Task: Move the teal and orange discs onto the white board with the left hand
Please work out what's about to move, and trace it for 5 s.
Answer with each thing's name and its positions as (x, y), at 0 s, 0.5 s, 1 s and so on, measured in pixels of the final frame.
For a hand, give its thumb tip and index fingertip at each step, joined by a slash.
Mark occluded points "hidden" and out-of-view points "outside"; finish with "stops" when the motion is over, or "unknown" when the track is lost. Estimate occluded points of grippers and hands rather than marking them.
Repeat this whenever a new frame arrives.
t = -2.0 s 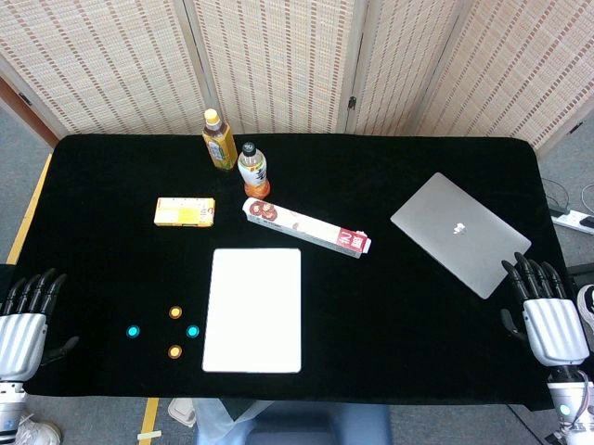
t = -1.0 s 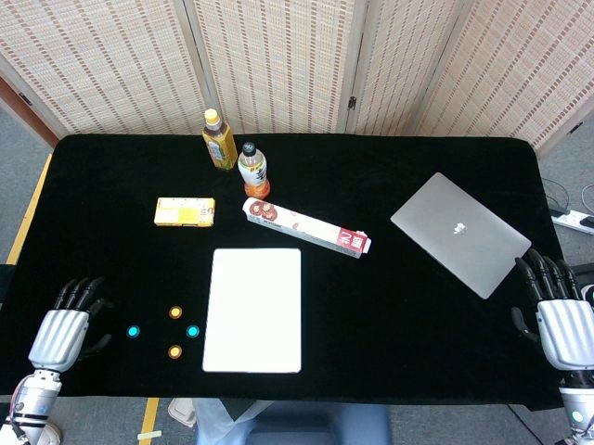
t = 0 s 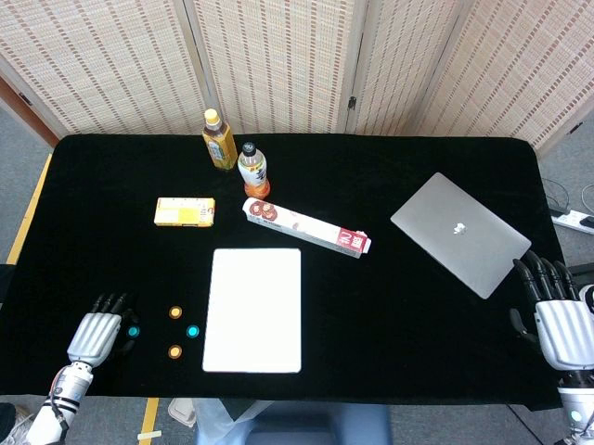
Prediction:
teal disc: (133, 331) (134, 331) (135, 331) (155, 312) (207, 299) (233, 293) (239, 292) stops
left robot hand: (133, 341)/(136, 323) (133, 338)/(135, 324) (134, 337)/(136, 325) (154, 319)/(158, 307) (204, 306)/(211, 292) (227, 302)/(237, 284) (220, 311)/(234, 289) (202, 331)/(213, 313) (194, 338)/(203, 323) (192, 338)/(199, 325) (191, 335)/(197, 323)
right robot hand: (512, 310)/(514, 260) (515, 310)/(517, 261) (515, 310)/(518, 261) (518, 310)/(521, 260) (521, 310)/(524, 261) (523, 312)/(528, 263) (522, 313)/(525, 264) stops

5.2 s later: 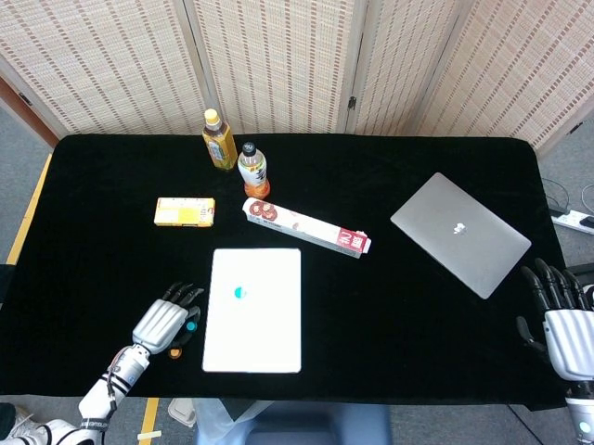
teal disc: (191, 326) (215, 301) (222, 293) stops
orange disc: hidden hidden hidden hidden hidden (175, 312) (175, 312) (175, 312) (176, 313) (185, 311) (219, 312)
left robot hand: (190, 333)/(196, 321) (214, 310)/(222, 297) (222, 301)/(228, 289) (224, 300)/(230, 287) (213, 299)/(220, 284) (194, 298)/(202, 279) (176, 320)/(183, 302) (175, 321)/(180, 305) (175, 320)/(179, 307) (184, 319)/(188, 306) (217, 321)/(225, 307)

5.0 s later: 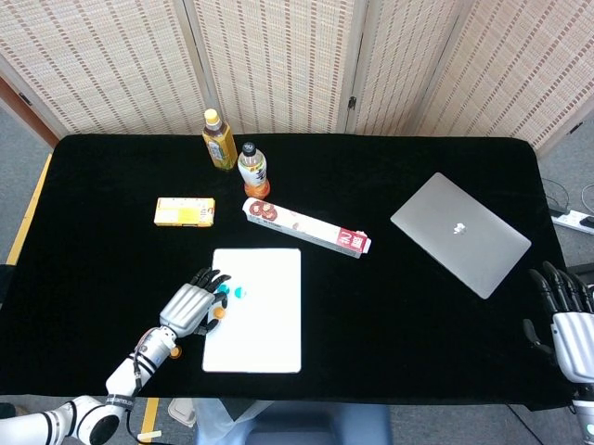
orange disc: (175, 351) (175, 351) (175, 351) (175, 351) (175, 351) (175, 351) (175, 351) (175, 351) (181, 343) (214, 322) (239, 315)
left robot hand: (217, 321)/(225, 307) (219, 321)/(226, 307) (218, 323)/(231, 298) (187, 326)/(197, 307) (170, 355)/(179, 337) (171, 360)/(180, 343) (173, 360)/(181, 345) (173, 358)/(180, 345) (179, 352)/(186, 338) (213, 331)/(221, 317) (239, 323)/(246, 310)
right robot hand: (526, 320)/(531, 270) (527, 320)/(533, 271) (527, 319)/(533, 270) (523, 319)/(526, 270) (517, 320)/(519, 271) (516, 320)/(518, 271) (518, 321)/(521, 272) (518, 322)/(521, 273) (520, 322)/(523, 273) (523, 321)/(527, 272) (523, 322)/(528, 273)

